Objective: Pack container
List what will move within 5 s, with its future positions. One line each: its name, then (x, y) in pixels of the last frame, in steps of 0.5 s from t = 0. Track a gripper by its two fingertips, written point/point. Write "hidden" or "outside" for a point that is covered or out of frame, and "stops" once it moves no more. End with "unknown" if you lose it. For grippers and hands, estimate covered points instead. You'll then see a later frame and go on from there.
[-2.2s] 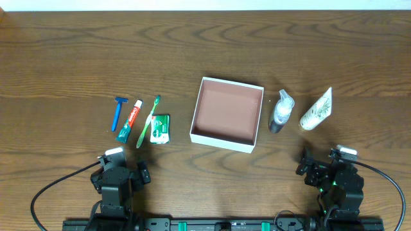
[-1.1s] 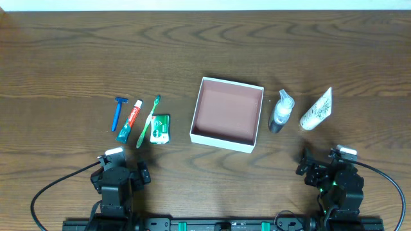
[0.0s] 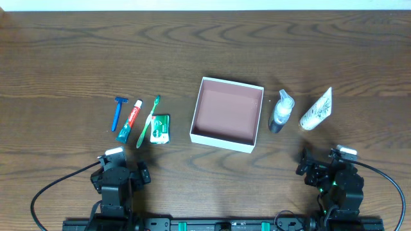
white lotion tube: (317, 111) (317, 111) (317, 111) (318, 111) (323, 111) (328, 112) (302, 102) (256, 85) (251, 94) (249, 91) (248, 90)
robot's right gripper: (306, 149)/(337, 158) (306, 149)/(337, 158) (305, 128)/(335, 131) (324, 95)/(363, 103) (313, 92)/(342, 98) (327, 101)/(327, 101) (359, 83)/(359, 83) (264, 77)/(264, 77) (252, 81)/(255, 81) (255, 75)/(282, 72) (276, 100)/(302, 99)

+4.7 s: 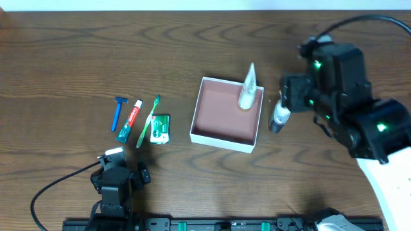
clear pump bottle with dark base: (281, 112) (281, 112) (281, 112) (281, 112) (282, 112) (277, 115) (270, 118) (257, 120) (247, 121) stops
robot's left gripper: (106, 167)/(138, 159) (106, 167)/(138, 159) (106, 167)/(138, 159) (106, 167)/(138, 159) (106, 167)/(138, 159) (106, 167)/(138, 159) (106, 167)/(138, 159) (106, 167)/(138, 159) (106, 167)/(138, 159) (105, 166)/(137, 159) (109, 150)/(142, 147)
robot's right gripper: (281, 81)/(311, 79) (274, 109)/(298, 109) (274, 105)/(296, 107) (276, 104)/(294, 107) (280, 105)/(291, 107) (295, 102)/(309, 103) (251, 106)/(264, 105) (241, 111)/(256, 110) (242, 109)/(271, 110) (341, 93)/(377, 116) (356, 98)/(390, 125)

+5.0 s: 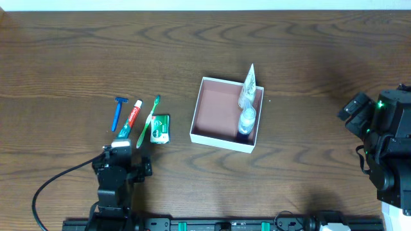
blue razor: (118, 113) (118, 113) (118, 113) (118, 113) (115, 113) (112, 113) (132, 98) (168, 96) (206, 109) stops
robot's left gripper: (109, 150)/(142, 147) (100, 122)/(136, 115) (84, 93)/(116, 84) (96, 112)/(124, 110) (101, 108)/(121, 109) (110, 109)/(115, 110) (119, 115)/(120, 115) (185, 87)/(186, 87) (210, 104)/(211, 105) (202, 103)/(211, 105) (185, 86)/(205, 90)

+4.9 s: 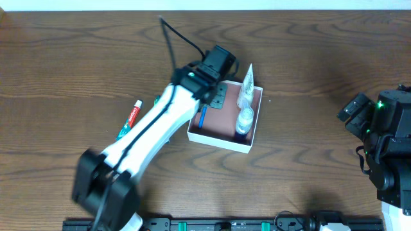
clear pump bottle with dark base: (244, 121) (244, 121) (244, 121) (244, 121) (244, 121) (244, 121) (244, 121) (244, 121) (244, 121) (247, 121) (259, 121)
blue razor: (205, 110) (205, 110) (205, 110) (205, 110) (205, 110) (205, 110) (204, 110) (204, 109) (203, 108) (205, 110) (212, 118)
red and teal toothpaste tube: (129, 122) (129, 122) (129, 122) (130, 123) (150, 120) (199, 110) (211, 110) (213, 114) (215, 116) (217, 117) (225, 123)
white box with pink interior: (225, 114) (225, 114) (225, 114) (225, 114) (225, 114) (225, 114) (225, 114) (225, 114) (225, 114) (228, 115) (239, 119)
robot's left gripper: (198, 91)/(214, 95) (110, 100)/(137, 99) (119, 116)/(139, 115) (127, 117)/(137, 117) (131, 107)/(133, 107) (208, 96)/(209, 96) (213, 107)/(216, 109) (206, 110)/(212, 112) (171, 93)/(179, 95) (182, 121)/(189, 122) (193, 126)/(200, 128)

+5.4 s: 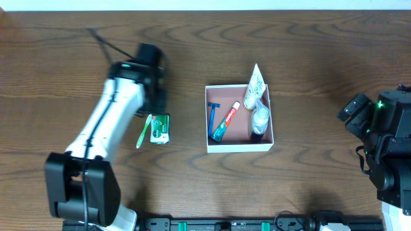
green toothbrush: (148, 121) (148, 121) (148, 121) (148, 121) (147, 121) (176, 95) (207, 107) (221, 117) (222, 120) stops
robot's left gripper: (140, 107)/(156, 108) (125, 108)/(142, 110) (132, 118)/(148, 120) (138, 124)/(150, 126) (146, 127)/(147, 127) (162, 92)/(163, 92) (216, 112)/(217, 112) (222, 120)/(222, 120) (219, 116)/(223, 116) (148, 92)/(173, 92) (149, 118)/(171, 121)

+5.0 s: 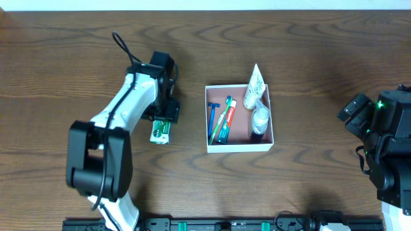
green and white soap packet: (161, 129) (175, 120) (189, 111) (204, 103) (219, 115) stops
robot's left gripper: (149, 118)/(171, 121) (154, 127)/(169, 130) (152, 126)/(165, 128) (193, 96)/(208, 99) (212, 115)/(226, 118) (212, 113)/(231, 117) (187, 94)/(221, 100) (83, 95)/(125, 84) stops
robot's right gripper: (356, 99)/(390, 126) (356, 99)/(390, 126) (356, 99)/(390, 126) (356, 99)/(390, 126) (356, 99)/(390, 126) (356, 99)/(390, 126) (356, 99)/(390, 126) (356, 99)/(390, 126) (356, 99)/(390, 126) (352, 133)/(393, 150) (301, 152)/(334, 154)

